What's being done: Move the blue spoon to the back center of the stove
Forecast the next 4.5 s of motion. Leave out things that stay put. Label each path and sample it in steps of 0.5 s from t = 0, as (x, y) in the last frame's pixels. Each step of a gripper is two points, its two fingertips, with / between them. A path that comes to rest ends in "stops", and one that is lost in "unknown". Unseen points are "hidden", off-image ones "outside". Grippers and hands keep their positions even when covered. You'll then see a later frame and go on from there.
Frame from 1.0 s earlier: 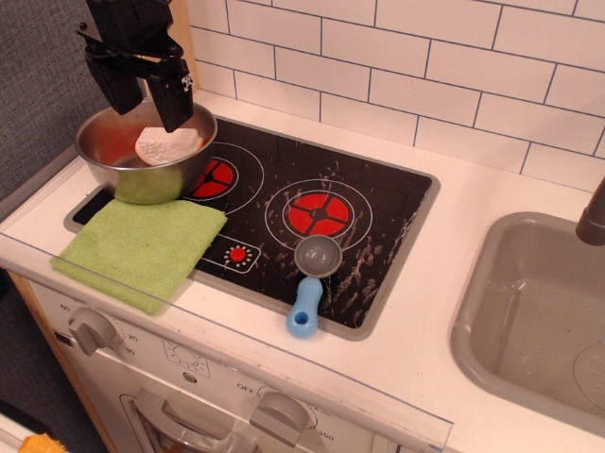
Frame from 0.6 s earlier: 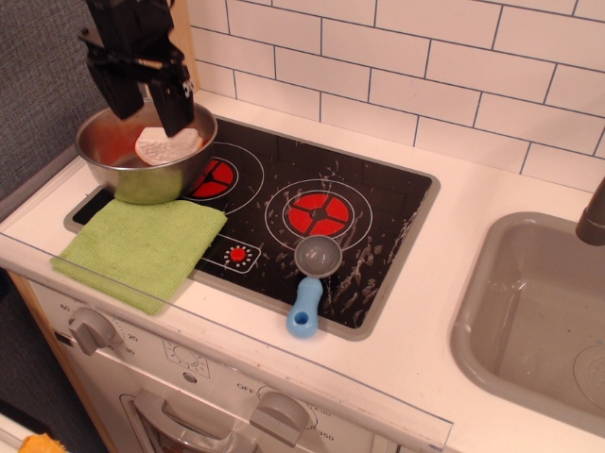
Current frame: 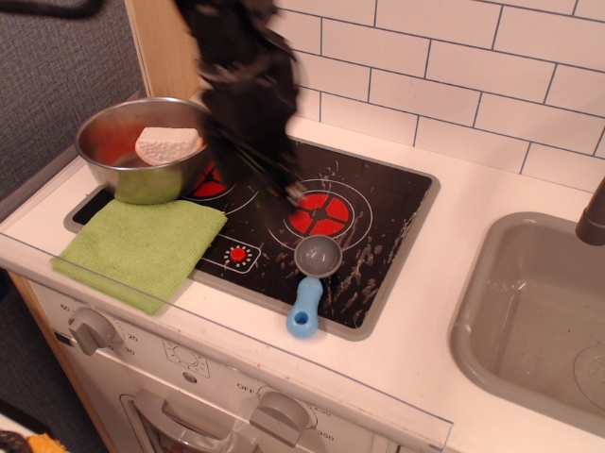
blue-handled gray spoon: (312, 282) (315, 284) (317, 285) (318, 273) (333, 225) (297, 148) (287, 161) stops
black robot gripper: (232, 181)/(283, 210) (262, 268)/(309, 309) (281, 322)/(316, 360) (289, 318)/(318, 343) (308, 275)/(339, 291) (270, 183)/(299, 196) (257, 179)/(292, 196) (241, 161)/(289, 186) (228, 139)/(278, 163) (228, 139)/(278, 163)

